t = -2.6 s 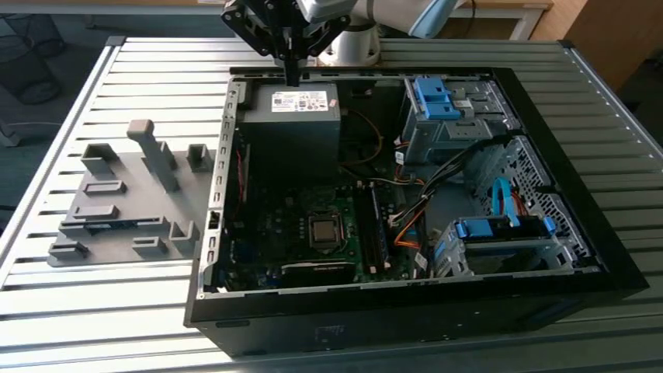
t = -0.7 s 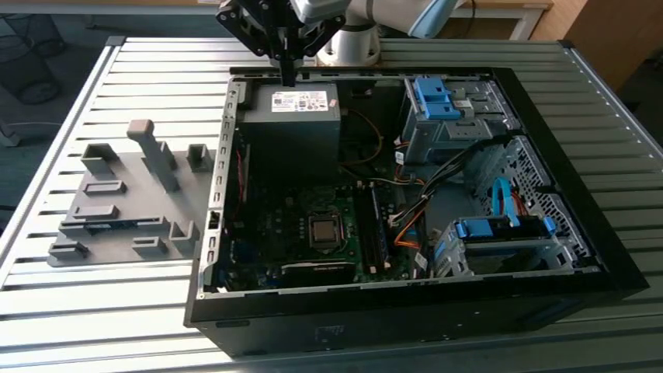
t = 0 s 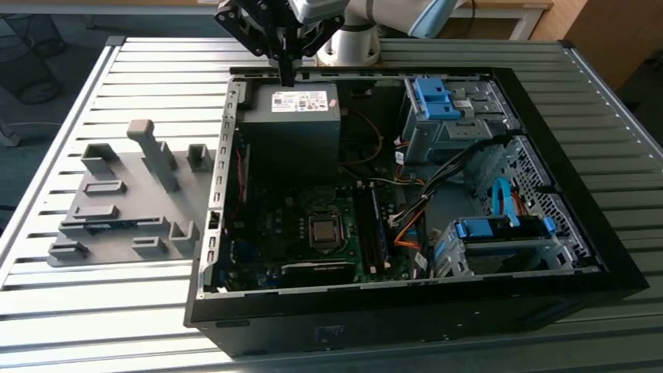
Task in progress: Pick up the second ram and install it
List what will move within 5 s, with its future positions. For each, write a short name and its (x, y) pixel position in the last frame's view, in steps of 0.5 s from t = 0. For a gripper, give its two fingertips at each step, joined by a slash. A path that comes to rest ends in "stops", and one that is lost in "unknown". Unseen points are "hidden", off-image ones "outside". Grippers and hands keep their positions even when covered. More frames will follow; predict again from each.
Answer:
gripper: (290, 86)/(289, 86) (289, 86)/(289, 86) (288, 86)/(288, 86) (285, 86)/(285, 86) (283, 86)/(283, 86) (281, 86)/(281, 86) (280, 86)/(279, 86) (278, 86)/(278, 86) stops

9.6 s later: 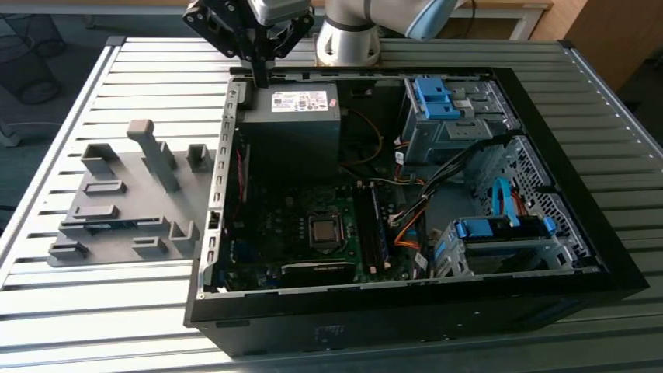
gripper: (265, 87)/(265, 87) (263, 87)/(263, 87) (262, 87)/(262, 87) (261, 87)/(260, 87) (259, 87)/(259, 87) (258, 87)/(258, 87) (256, 88)/(256, 88) (255, 88)/(255, 88) stops

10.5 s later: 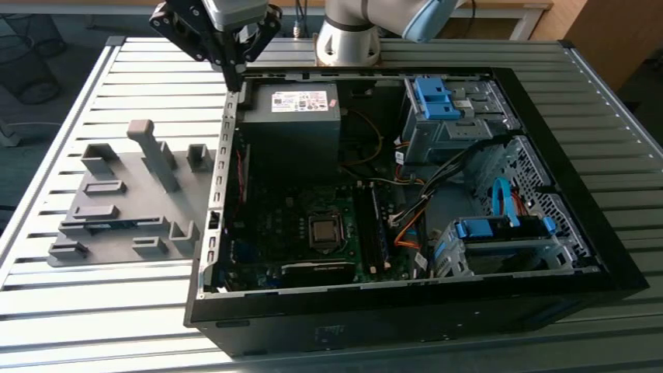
gripper: (238, 90)/(238, 90) (237, 90)/(237, 90) (236, 90)/(235, 90) (234, 91)/(233, 91) (232, 91)/(232, 91) (231, 91)/(230, 91) (230, 91)/(229, 91) stops

